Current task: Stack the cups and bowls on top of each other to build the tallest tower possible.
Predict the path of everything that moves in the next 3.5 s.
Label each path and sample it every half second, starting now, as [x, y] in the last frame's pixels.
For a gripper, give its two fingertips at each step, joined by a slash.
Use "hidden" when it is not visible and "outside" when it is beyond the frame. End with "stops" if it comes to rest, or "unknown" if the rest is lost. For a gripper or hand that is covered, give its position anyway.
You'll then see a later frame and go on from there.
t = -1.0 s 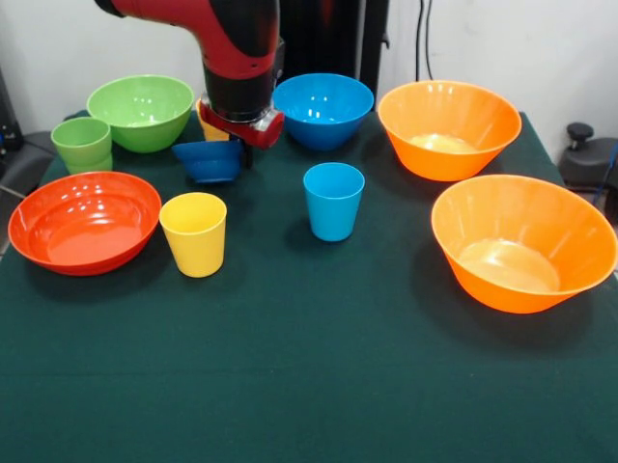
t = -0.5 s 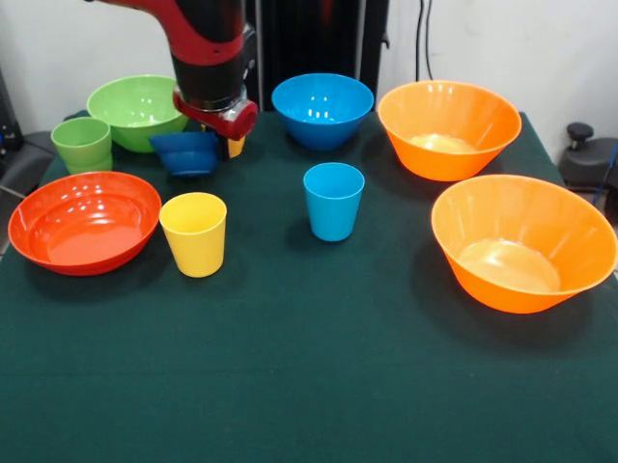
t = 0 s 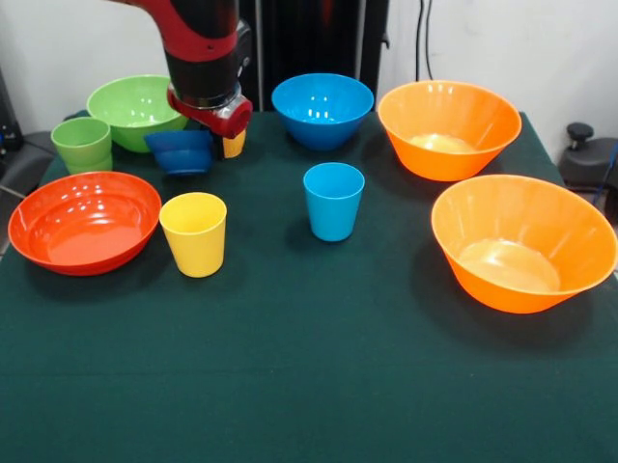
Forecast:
small dark blue bowl: [181, 151] [182, 152] [193, 153] [199, 154] [201, 152] [200, 152] [198, 155] [202, 159]
robot gripper: [209, 157]/[219, 160] [210, 158]/[221, 161] [221, 158]/[232, 161] [228, 159]/[239, 162] [230, 157]/[240, 160] [229, 156]/[240, 159] [227, 160]/[238, 163] [233, 163]/[243, 166]

